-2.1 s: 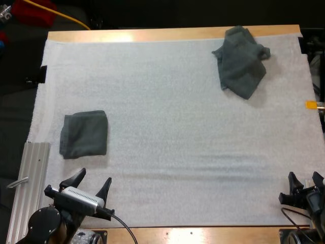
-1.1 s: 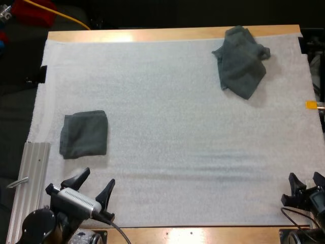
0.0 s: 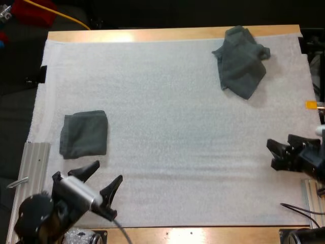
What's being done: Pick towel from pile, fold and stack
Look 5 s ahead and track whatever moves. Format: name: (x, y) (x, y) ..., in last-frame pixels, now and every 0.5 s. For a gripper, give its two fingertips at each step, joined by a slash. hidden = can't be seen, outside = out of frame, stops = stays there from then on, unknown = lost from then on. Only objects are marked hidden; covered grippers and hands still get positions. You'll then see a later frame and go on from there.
dark gray towel: (244, 66) (244, 66) (244, 66) (244, 66) (244, 66) (244, 66) (243, 65) (248, 72) (256, 85) (239, 103) (214, 119)
robot's left gripper: (100, 167)/(120, 178) (105, 136)/(125, 147) (127, 126)/(146, 139) (131, 128)/(149, 141) (131, 129)/(149, 142) stops
robot's right gripper: (269, 142)/(290, 132) (261, 112)/(282, 105) (252, 89)/(271, 87) (247, 82)/(264, 84) (244, 83)/(261, 86) (242, 85)/(258, 89) (243, 88)/(243, 88) (252, 79)/(252, 79) (257, 82)/(258, 82) (229, 97)/(230, 97) (195, 120)/(196, 120)

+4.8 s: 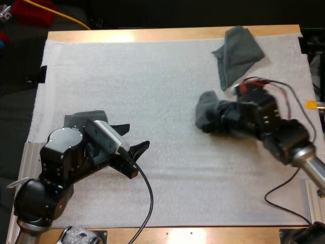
dark gray towel: (222, 116) (201, 125) (198, 132) (196, 140) stops
robot's left gripper: (132, 130)/(150, 143) (133, 130)/(150, 144) (133, 131)/(151, 144) (134, 132)/(151, 145) (135, 137)/(152, 150) (134, 141)/(151, 154) stops
robot's right gripper: (209, 111)/(210, 111) (180, 129)/(181, 128) (153, 144)/(165, 132) (187, 146)/(202, 134) (221, 141)/(239, 129) (246, 126)/(266, 118) (246, 127)/(262, 123) (237, 132)/(251, 128) (234, 136)/(246, 132) (234, 140)/(246, 137) (239, 142)/(246, 140)

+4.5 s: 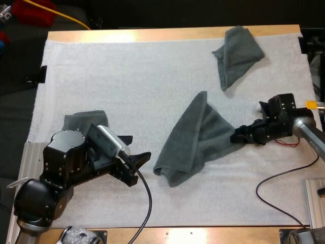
dark gray towel: (196, 140) (198, 141) (200, 142) (202, 142) (202, 142) (202, 142) (202, 142) (202, 142) (203, 141) (206, 136) (208, 132)
robot's left gripper: (134, 142)/(151, 154) (134, 142)/(151, 154) (138, 144)/(153, 157) (142, 167)/(156, 175) (158, 186)/(170, 192) (163, 187)/(177, 189) (170, 186)/(183, 186) (178, 183)/(191, 182) (184, 185)/(192, 185) (189, 181)/(189, 181) (193, 160)/(194, 160)
robot's right gripper: (234, 140)/(246, 137) (239, 142)/(246, 140) (246, 139)/(248, 138) (250, 143)/(251, 143) (250, 143)/(251, 143) (250, 143)/(251, 143) (250, 143)/(251, 143) (250, 143)/(251, 143) (250, 143)/(251, 143) (249, 143)/(251, 142) (254, 129)/(256, 129)

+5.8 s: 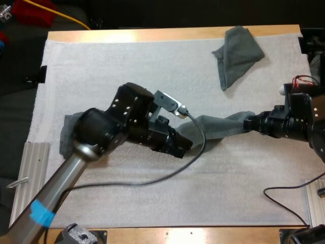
dark gray towel: (209, 131) (205, 143) (201, 160) (198, 177) (191, 171) (190, 162) (189, 155) (188, 152) (187, 150) (186, 148) (186, 144)
robot's left gripper: (194, 145)/(194, 145) (180, 156)/(180, 157) (168, 169)/(169, 170) (158, 192)/(158, 192) (159, 174)/(159, 174) (164, 153)/(164, 153) (167, 131)/(167, 131) (171, 125)/(171, 125) (160, 117)/(162, 107) (154, 107)/(155, 86) (149, 99)/(148, 78)
robot's right gripper: (252, 117)/(254, 116) (253, 126)/(254, 125) (258, 148)/(260, 147) (253, 163)/(254, 162) (240, 156)/(241, 155) (231, 137)/(233, 136) (232, 126)/(234, 125) (225, 119)/(227, 119) (224, 111)/(225, 112) (208, 90)/(224, 97) (209, 82)/(225, 86)

